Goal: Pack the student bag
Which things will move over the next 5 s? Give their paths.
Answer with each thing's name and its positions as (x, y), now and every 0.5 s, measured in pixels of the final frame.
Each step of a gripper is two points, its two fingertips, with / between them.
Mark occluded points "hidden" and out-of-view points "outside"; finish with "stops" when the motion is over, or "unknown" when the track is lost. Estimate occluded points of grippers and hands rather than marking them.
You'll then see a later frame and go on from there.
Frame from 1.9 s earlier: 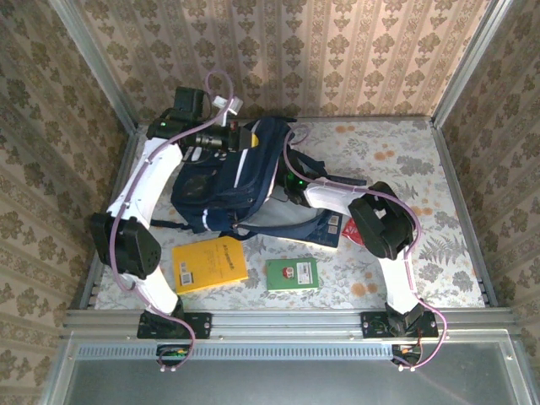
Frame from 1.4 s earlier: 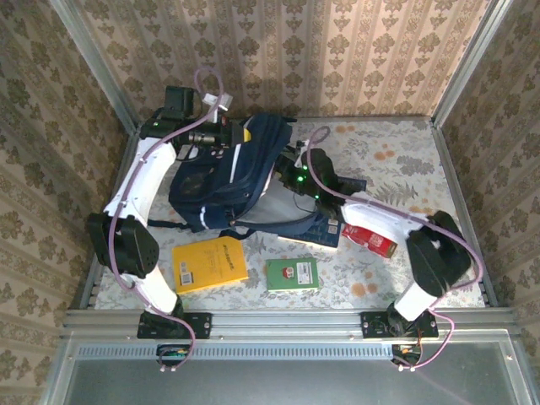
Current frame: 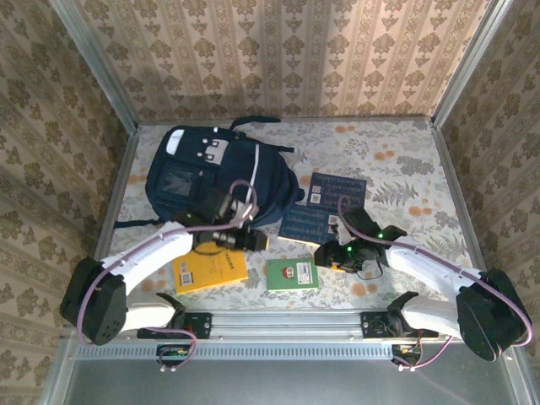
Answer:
small green book: (292, 274) (292, 274) (294, 274) (296, 273) (296, 271) (296, 271) (292, 256) (289, 238) (291, 231) (292, 229) (292, 227)
robot's left gripper: (256, 245)/(268, 245) (258, 270)/(271, 269) (268, 270)/(280, 269) (271, 263)/(282, 261) (274, 261)/(283, 257) (280, 267)/(286, 264) (282, 261)/(285, 260) (276, 231)/(278, 231) (277, 227)/(278, 226) stops
robot's right gripper: (316, 263)/(330, 267) (309, 261)/(320, 266) (308, 267)/(317, 271) (312, 268)/(317, 270) (313, 268)/(317, 270) (313, 267)/(315, 269) (310, 261)/(319, 267) (307, 237)/(318, 246) (300, 229)/(304, 236) (302, 230)/(302, 233) (303, 229)/(304, 231)

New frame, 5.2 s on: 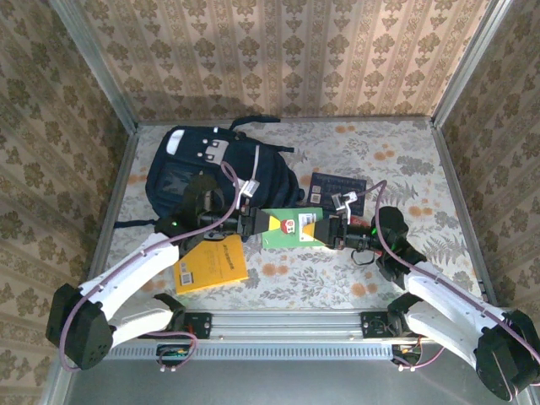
navy backpack: (222, 178) (222, 178) (222, 178) (222, 178) (222, 178) (222, 178) (224, 178) (227, 179) (233, 180) (240, 182) (246, 183)
small green book: (293, 228) (294, 224) (294, 224) (299, 224) (318, 227) (325, 230) (326, 230) (327, 230) (326, 218) (306, 200) hidden
red packet: (370, 238) (370, 238) (370, 238) (370, 238) (370, 238) (370, 238) (371, 238) (372, 239) (379, 241) stops
dark blue paperback book: (310, 226) (310, 226) (310, 226) (310, 226) (310, 226) (310, 226) (311, 227) (314, 228) (321, 233) stops
robot's left gripper: (278, 225)/(279, 225) (281, 222)/(281, 221) (281, 222)/(281, 221) (280, 224)/(280, 223) (250, 191)/(260, 186) (249, 175)/(259, 172) (266, 174)/(270, 172) (266, 176)/(267, 176) (250, 150)/(251, 150) (254, 149)/(255, 149) (256, 142)/(256, 142)
robot's right gripper: (303, 229)/(304, 231) (301, 228)/(301, 231) (308, 223)/(307, 226) (309, 224)/(309, 225) (332, 228)/(333, 230) (334, 231)/(335, 233) (333, 230)/(335, 232) (336, 229)/(337, 231) (337, 218)/(339, 219) (314, 199)/(316, 200) (284, 176)/(286, 178)

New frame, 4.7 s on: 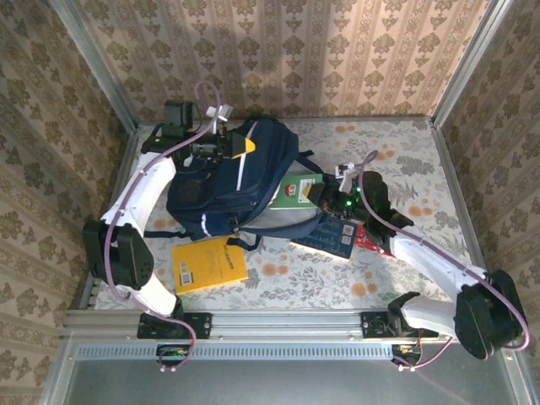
navy backpack: (242, 183) (248, 182) (251, 185) (253, 180) (242, 172) (219, 168) (211, 174) stops
red packet: (382, 241) (382, 241) (382, 241) (383, 241) (382, 241) (382, 241) (382, 241) (379, 240) (359, 244) (338, 248) (328, 248)
dark blue paperback book: (323, 235) (323, 235) (323, 235) (323, 235) (323, 235) (323, 235) (323, 234) (321, 234) (315, 233) (310, 233) (309, 233)
robot's left gripper: (254, 147)/(254, 147) (256, 142)/(256, 142) (256, 136)/(256, 136) (253, 131)/(253, 131) (232, 128)/(232, 128) (229, 143)/(229, 143) (239, 170)/(248, 165) (235, 164)/(254, 162) (237, 163)/(257, 164) (275, 186)/(290, 186) (301, 223)/(314, 222)
robot's right gripper: (304, 191)/(306, 193) (272, 170)/(274, 172) (231, 185)/(234, 187) (212, 179)/(228, 189) (233, 176)/(251, 180) (275, 184)/(294, 183) (372, 210)/(393, 225) (383, 221)/(400, 240) (341, 237)/(360, 252) (343, 251)/(364, 264) (333, 245)/(350, 256)

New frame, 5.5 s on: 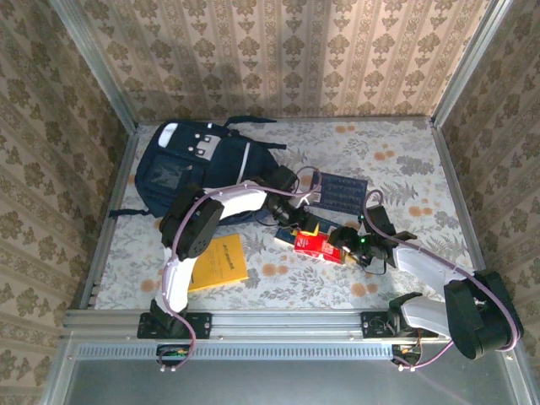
navy backpack: (211, 174) (211, 174) (211, 174) (211, 174) (211, 174) (211, 174) (211, 174) (212, 174) (213, 175) (218, 176) (223, 176)
red packet: (321, 246) (321, 239) (311, 213) (299, 209) (302, 209) (317, 204) (322, 208) (328, 213) (331, 215) (328, 209) (325, 202)
robot's left gripper: (309, 235)/(316, 234) (318, 230)/(319, 230) (303, 195)/(304, 195) (288, 200)/(288, 200) (287, 203)/(287, 203) (257, 177)/(266, 175) (235, 170)/(247, 169) (249, 175)/(255, 175) (249, 179)/(256, 179) (254, 173)/(254, 173) (225, 146)/(226, 146)
robot's right gripper: (330, 242)/(346, 254) (332, 237)/(349, 249) (333, 209)/(352, 214) (315, 205)/(319, 208) (314, 208)/(314, 209) (337, 204)/(338, 204) (342, 212)/(343, 212) (342, 216)/(343, 217) (342, 215)/(343, 216) (342, 213)/(343, 214) (336, 201)/(337, 202)

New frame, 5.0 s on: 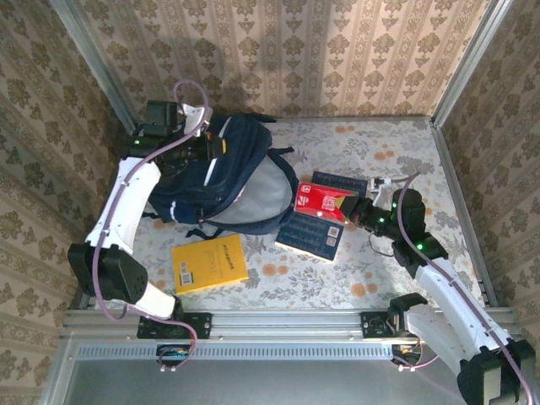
navy backpack: (223, 176) (241, 176) (252, 174) (259, 170) (254, 170) (242, 170) (229, 172) (226, 179) stops
red packet: (325, 202) (300, 185) (270, 181) hidden hidden hidden hidden hidden hidden hidden hidden
dark blue paperback book: (310, 235) (310, 235) (310, 235) (310, 235) (310, 235) (310, 235) (310, 235) (310, 235) (310, 235) (297, 247) (294, 249)
robot's left gripper: (225, 146)/(226, 146) (240, 136)/(241, 136) (245, 130)/(245, 130) (247, 122)/(247, 122) (237, 119)/(237, 118) (234, 125)/(234, 125) (242, 138)/(243, 137) (241, 166)/(254, 164) (273, 219)/(284, 217) (267, 238)/(281, 234) (262, 248)/(277, 244)
robot's right gripper: (337, 201)/(338, 202) (311, 181)/(312, 182) (270, 173)/(271, 174) (237, 178)/(239, 180) (237, 167)/(254, 179) (261, 151)/(276, 159) (309, 166)/(326, 172) (324, 206)/(344, 211) (316, 213)/(334, 219) (305, 240)/(321, 244) (302, 244)/(318, 249)

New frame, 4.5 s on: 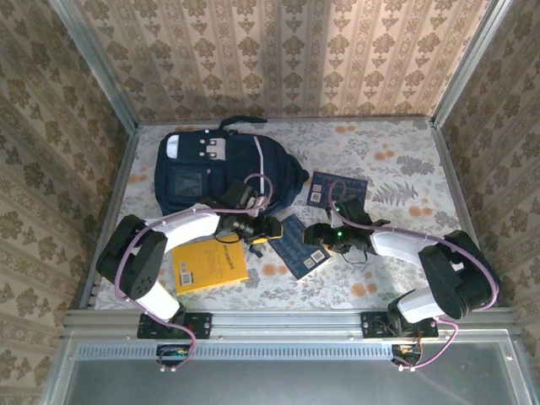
dark blue paperback book: (297, 247) (294, 249) (287, 252) (286, 253) (286, 252) (283, 251) (279, 249) (294, 238) (295, 214) (296, 205) (297, 205)
robot's left gripper: (267, 239)/(281, 235) (262, 249)/(277, 245) (264, 250)/(278, 246) (264, 250)/(278, 246) (271, 250)/(283, 246) (276, 248)/(287, 244) (277, 246)/(288, 242) (277, 239)/(291, 233) (288, 215)/(296, 202) (292, 207)/(295, 195) (290, 199)/(289, 194)
robot's right gripper: (304, 240)/(321, 244) (301, 244)/(318, 249) (290, 244)/(304, 250) (289, 245)/(305, 251) (289, 242)/(302, 249) (288, 244)/(297, 253) (294, 245)/(296, 247) (307, 230)/(308, 231) (310, 202)/(311, 203) (310, 200)/(310, 201) (316, 198)/(317, 199)

